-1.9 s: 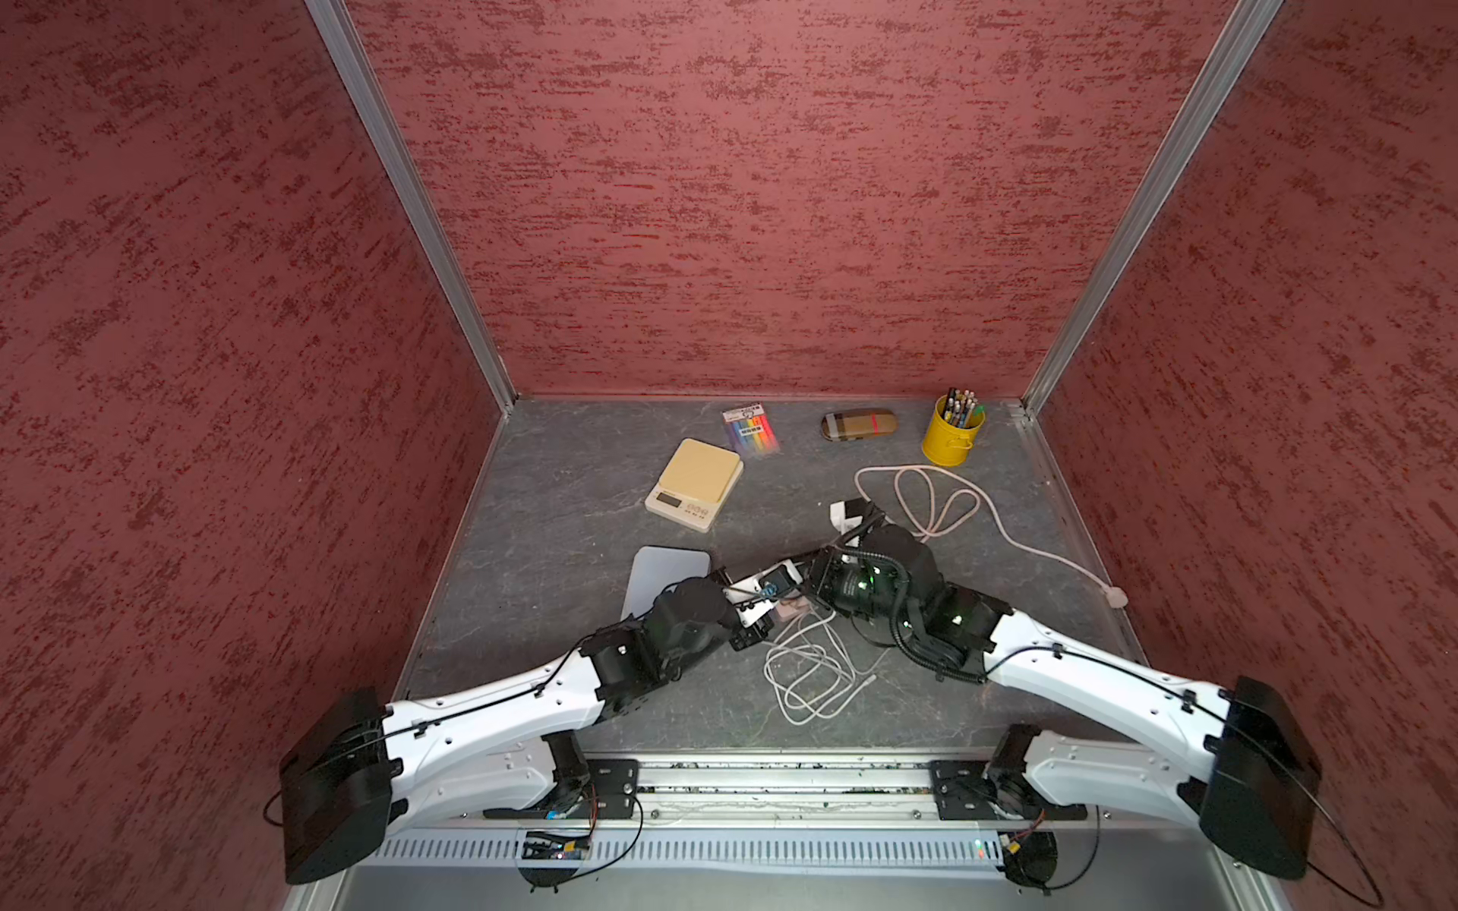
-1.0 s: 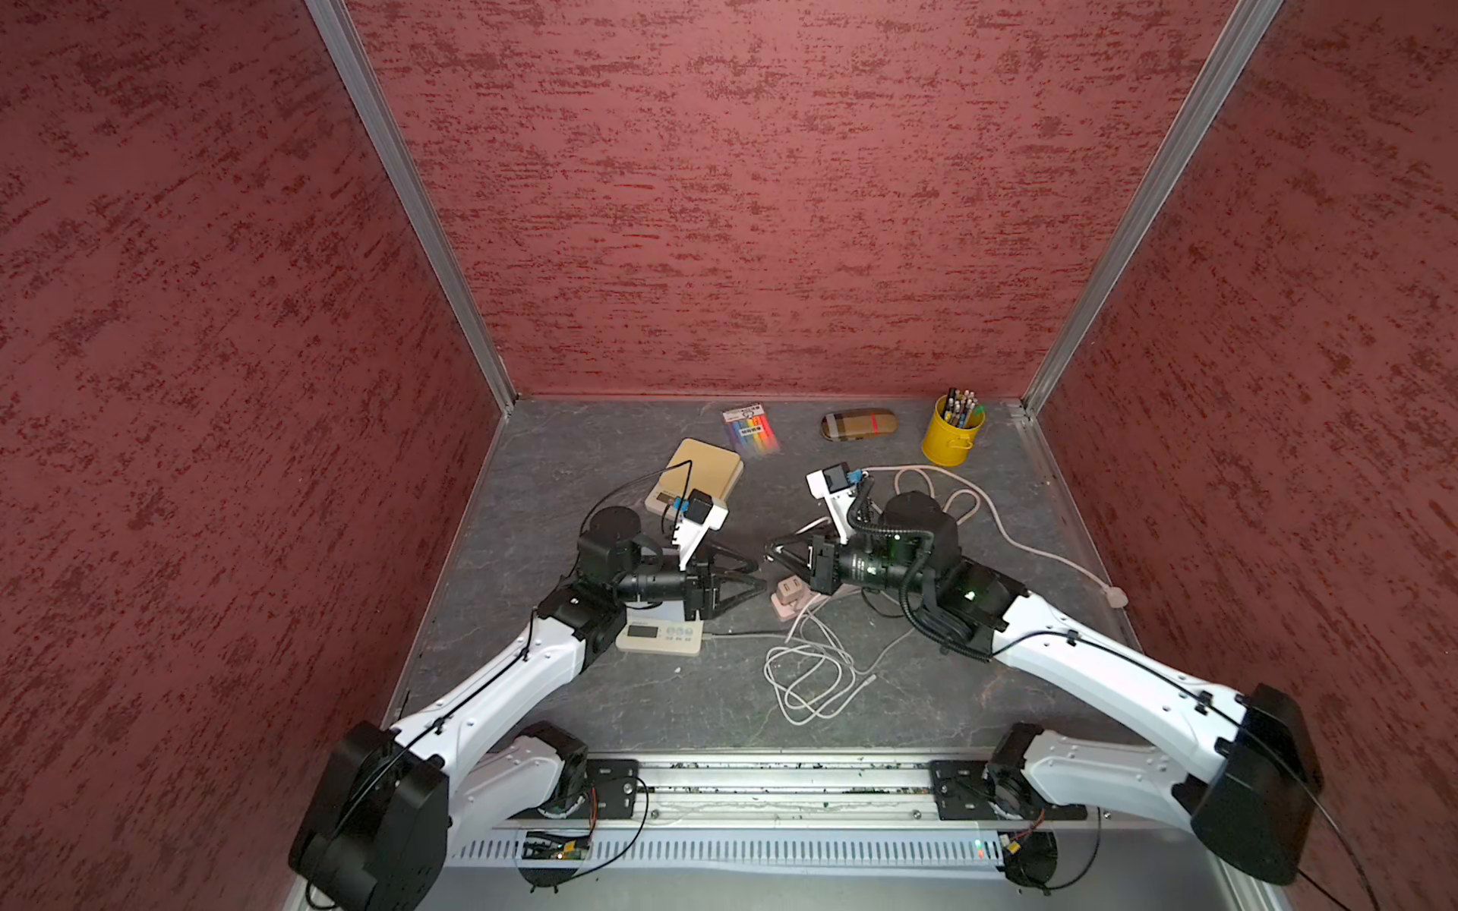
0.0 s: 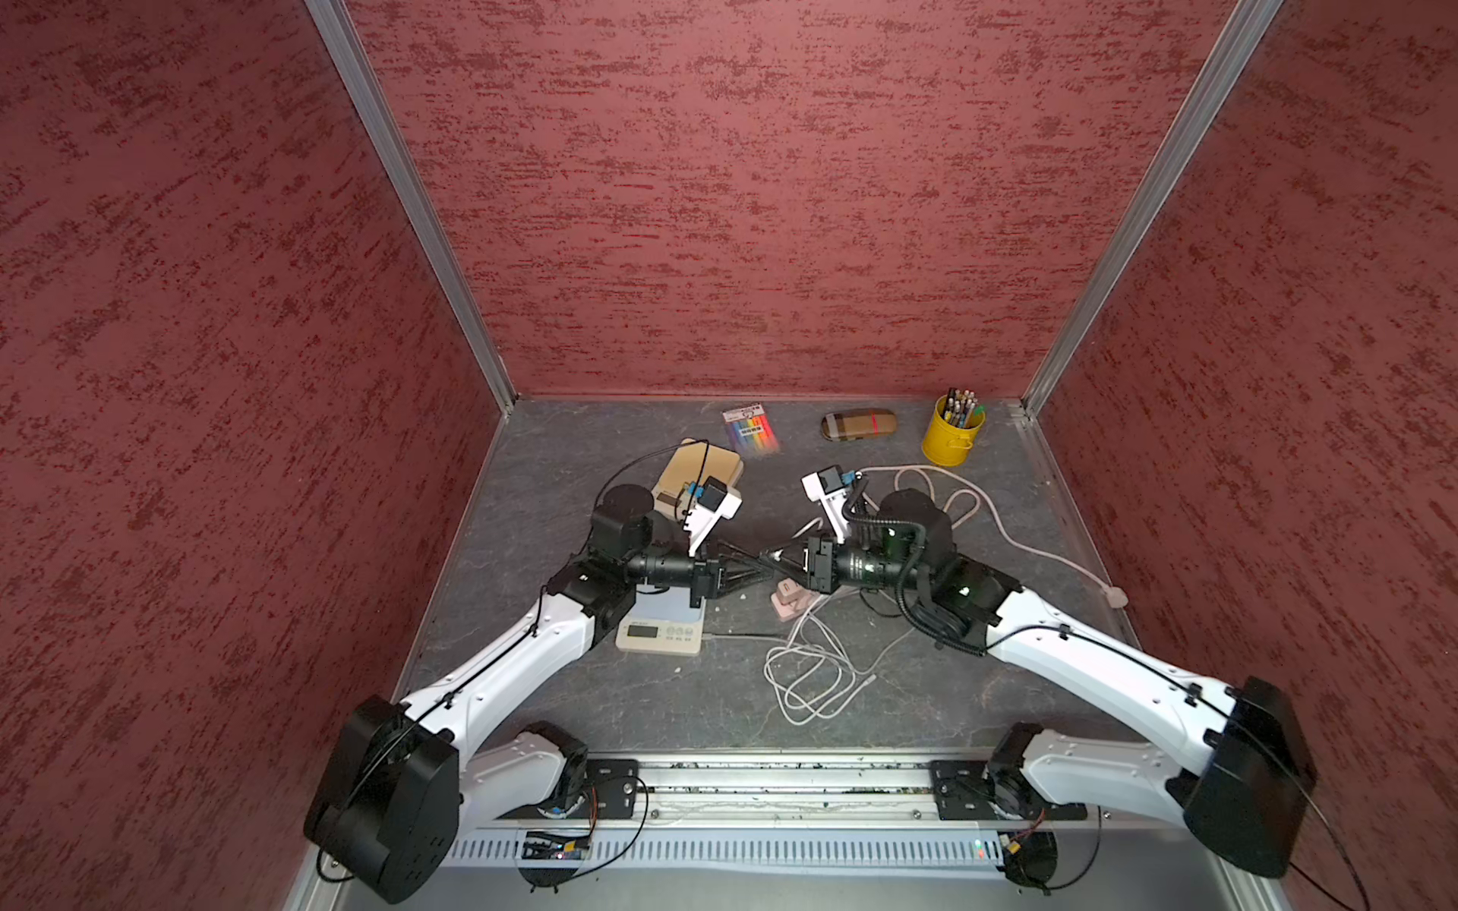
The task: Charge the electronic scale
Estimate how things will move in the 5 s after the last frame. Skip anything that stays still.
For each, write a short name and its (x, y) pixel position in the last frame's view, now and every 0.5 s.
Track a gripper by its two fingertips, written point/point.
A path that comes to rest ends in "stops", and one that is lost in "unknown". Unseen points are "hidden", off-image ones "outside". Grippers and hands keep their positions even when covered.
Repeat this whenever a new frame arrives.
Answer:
robot's right gripper: (759, 554)/(765, 552) (765, 547)/(777, 549) (765, 553)/(773, 555) (763, 569)/(764, 569) (781, 554)/(783, 554) (791, 573)/(793, 572) (799, 577)/(801, 577) (808, 585)/(811, 584) (801, 573)/(803, 573) stops

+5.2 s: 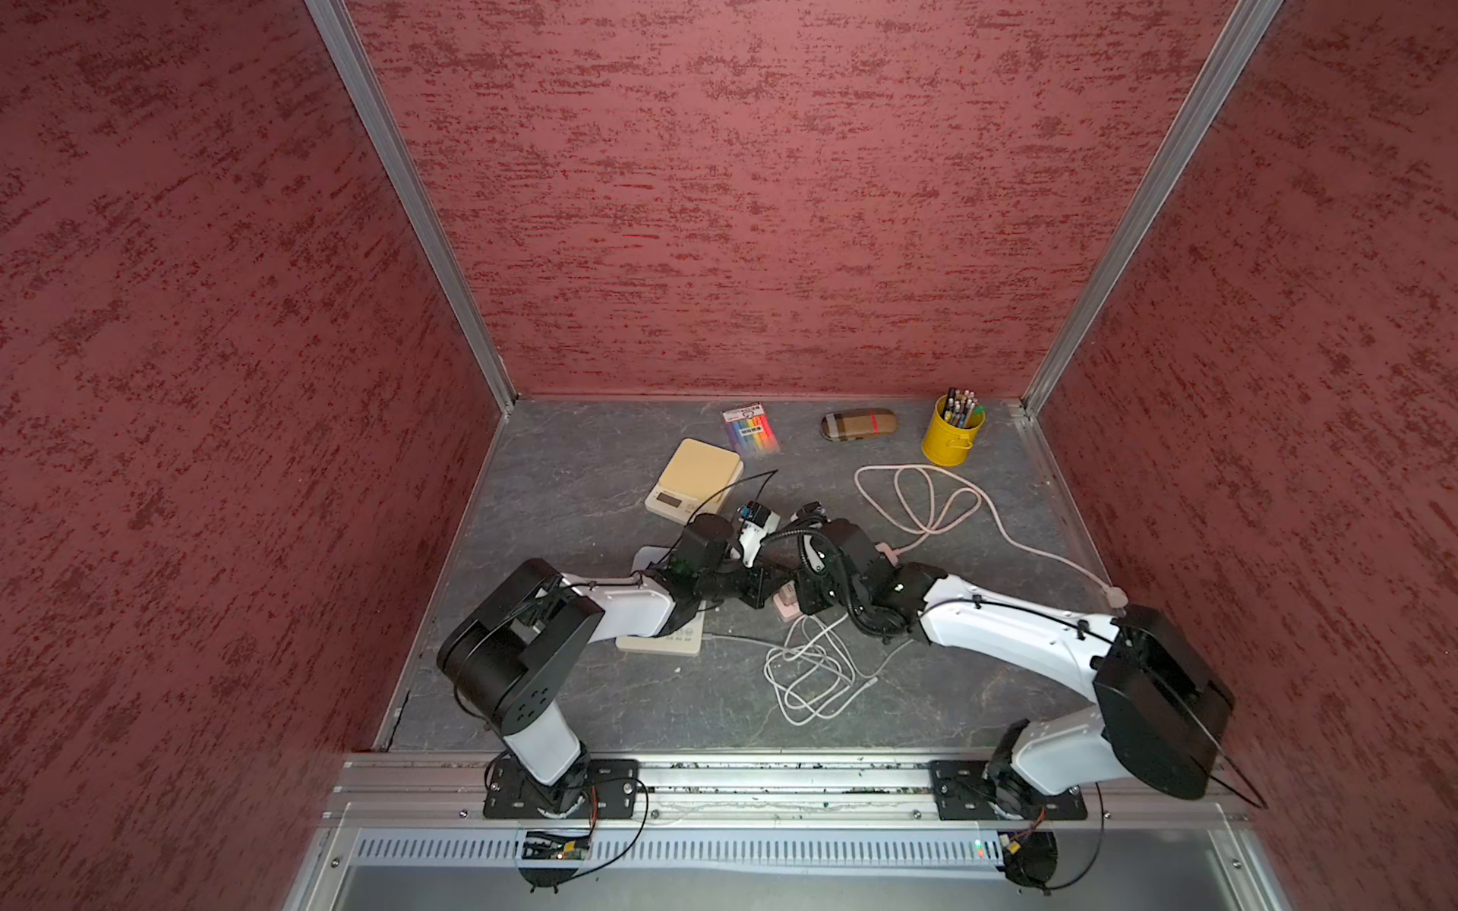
robot's left gripper: (794, 576)/(794, 576) (794, 576)/(794, 576) (794, 576)/(795, 576) (794, 575)/(794, 575) (794, 574)/(794, 574) (792, 574)/(793, 574) (771, 573)/(787, 580) (755, 581)/(773, 589) (753, 583)/(773, 593) (762, 588)/(781, 599) (748, 626)/(766, 636)
robot's right gripper: (795, 574)/(798, 573) (798, 575)/(800, 574) (799, 576)/(801, 575) (797, 578)/(799, 577) (796, 583)/(798, 582) (796, 588)/(799, 587) (795, 585)/(797, 584) (782, 592)/(804, 588) (785, 582)/(812, 579) (773, 589)/(793, 587) (767, 628)/(782, 622)

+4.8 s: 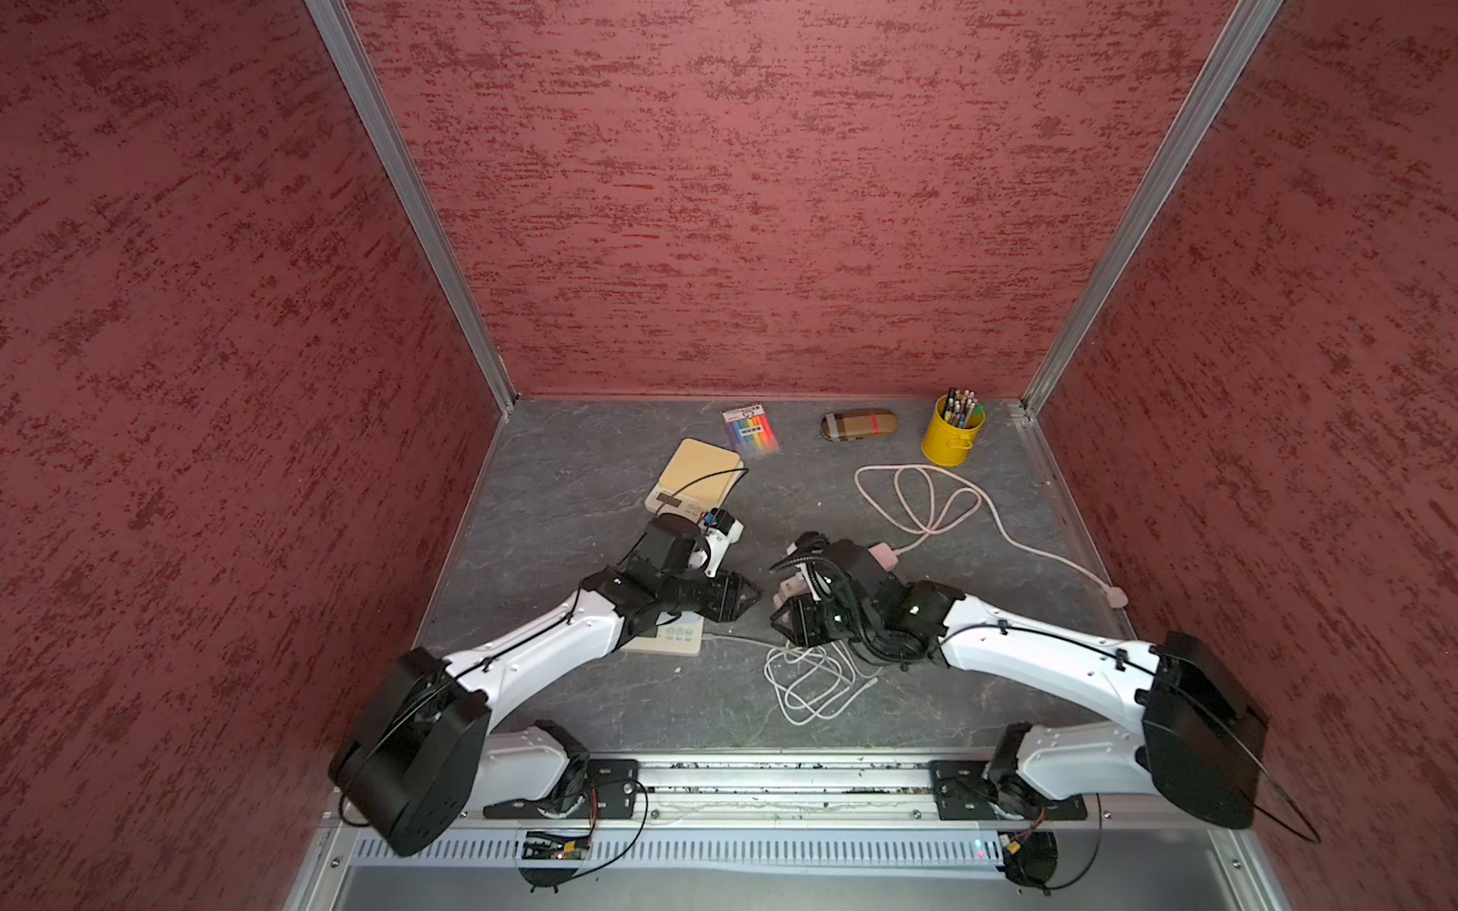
white charging cable: (818, 660) (818, 660) (818, 660) (818, 660) (818, 660) (828, 655) (820, 626) (780, 603) stops
robot's left gripper: (740, 588)/(761, 596) (762, 696)/(775, 713) (825, 723)/(836, 745) (859, 686)/(870, 705) (871, 691)/(874, 696) (878, 674)/(879, 675) (808, 583)/(809, 584) (740, 493)/(741, 493) (727, 483)/(729, 483) (701, 495)/(708, 492) (708, 516)/(714, 512)
robot's right gripper: (770, 623)/(787, 619) (772, 626)/(787, 618) (845, 601)/(862, 599) (915, 576)/(940, 584) (914, 571)/(939, 578) (922, 542)/(943, 548) (912, 493)/(927, 494) (767, 540)/(787, 525) (725, 497)/(726, 497) (729, 530)/(730, 528) (716, 538)/(717, 537)

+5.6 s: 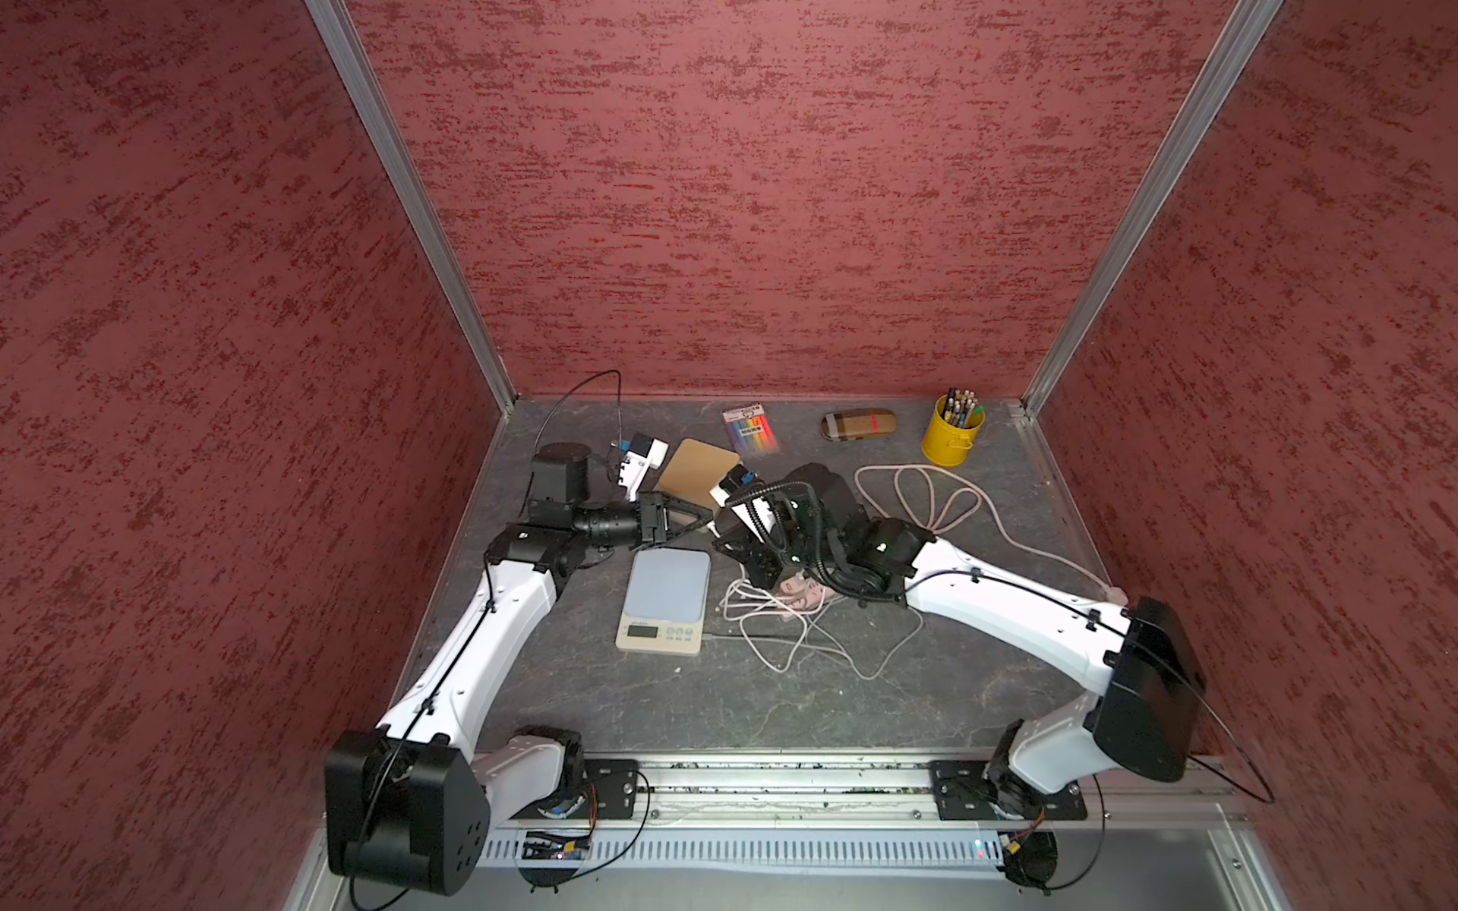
robot's left gripper: (707, 517)/(710, 516) (707, 519)/(711, 517) (705, 521)/(705, 520) (699, 514)/(699, 513) (676, 512)/(689, 501) (643, 493)/(663, 480) (648, 478)/(670, 469) (662, 495)/(684, 487) (663, 496)/(686, 490) (661, 496)/(685, 489) (643, 478)/(668, 470)
robot's right gripper: (714, 546)/(714, 545) (710, 550)/(711, 549) (709, 546)/(720, 530) (708, 528)/(709, 527) (705, 520)/(706, 519) (735, 524)/(735, 523) stops

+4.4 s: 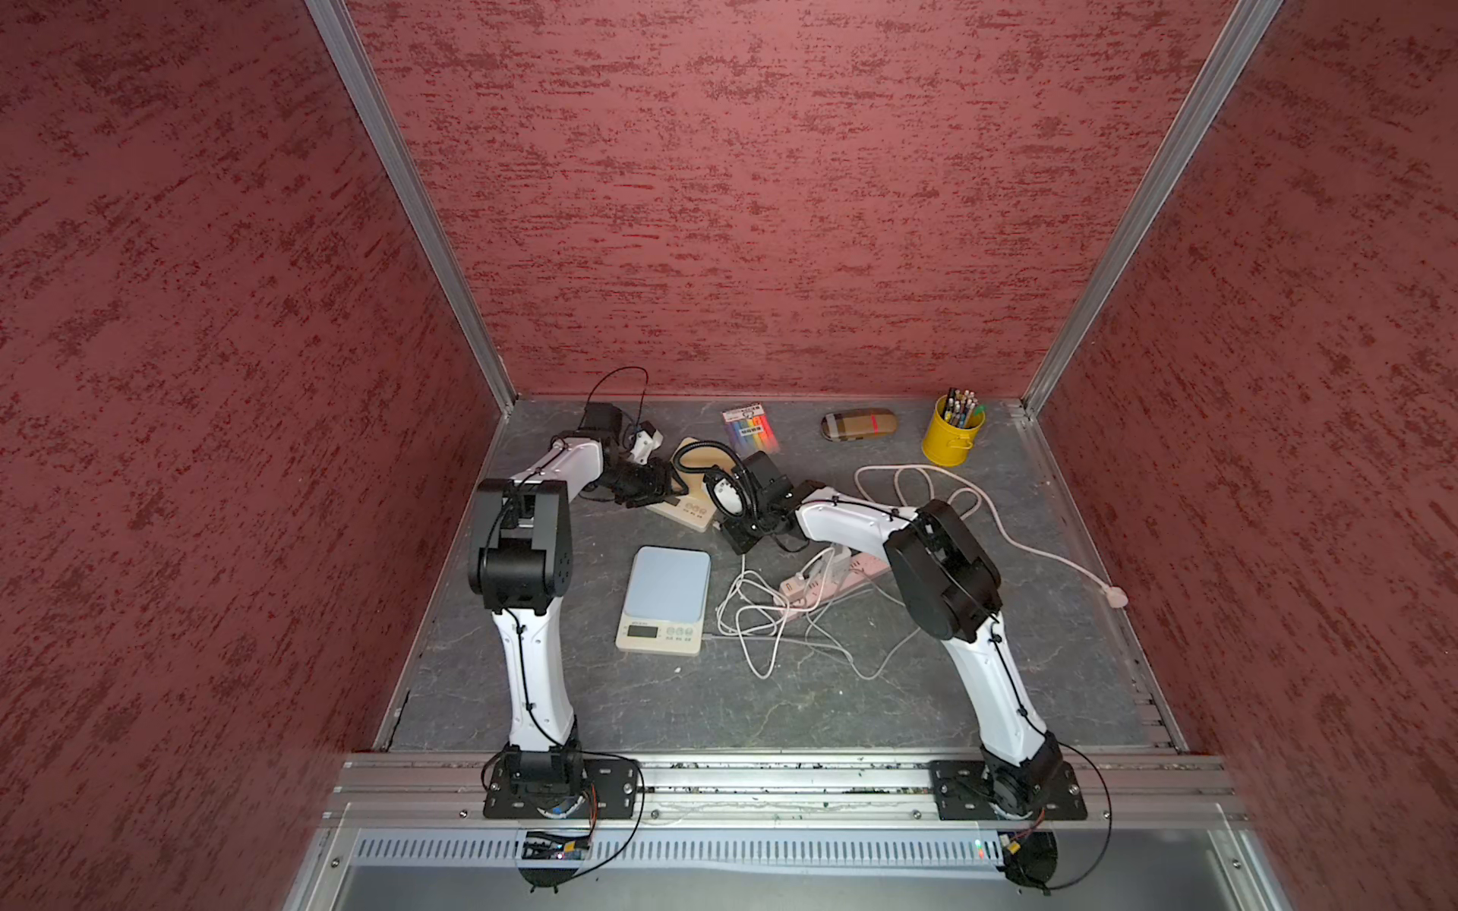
robot's left gripper: (664, 497)/(687, 491) (641, 469)/(666, 462) (650, 496)/(674, 488) (653, 497)/(677, 490) (656, 499)/(680, 492) (661, 500)/(685, 496) (664, 501)/(688, 498) (665, 501)/(689, 499) (662, 508)/(687, 506) (658, 505)/(690, 502) (611, 486)/(660, 491)
robot's right gripper: (725, 529)/(726, 529) (727, 527)/(728, 526) (726, 527)/(726, 526) (726, 529)/(727, 529) (726, 533)/(727, 533) (729, 532)/(729, 531) (732, 533)/(732, 532) (732, 533)/(732, 532) (733, 535)/(744, 524) (723, 488)/(741, 470) (862, 467)/(922, 454)

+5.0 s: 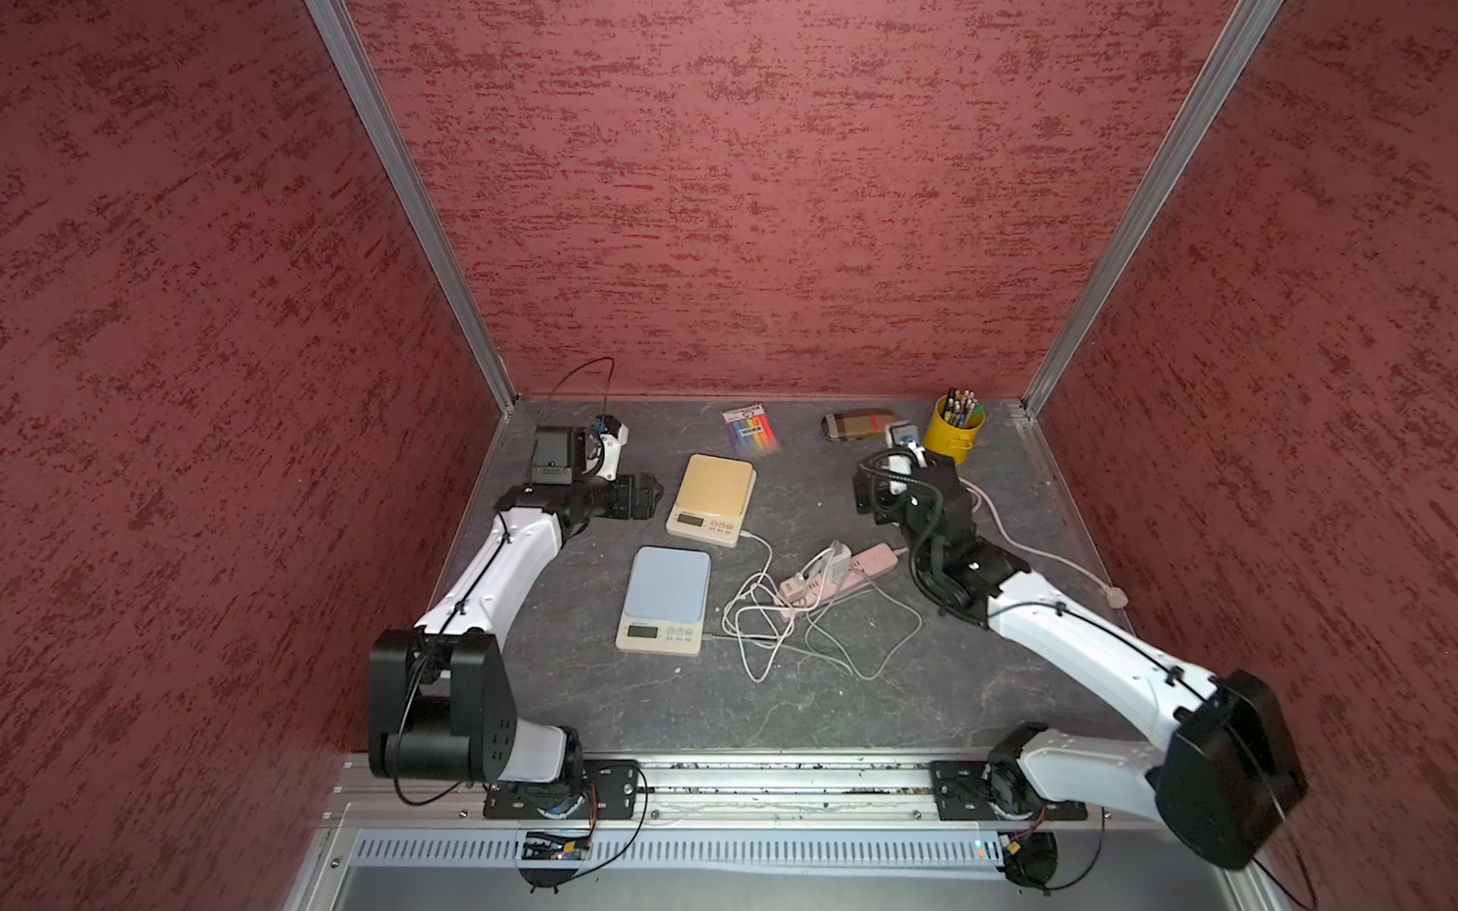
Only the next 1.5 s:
robot's left gripper: (611, 486)/(660, 491) (583, 534)/(634, 536) (581, 508)/(632, 511) (581, 508)/(631, 510)
robot's right gripper: (862, 467)/(923, 454) (937, 528)/(996, 534) (962, 508)/(1020, 518) (958, 506)/(1015, 515)

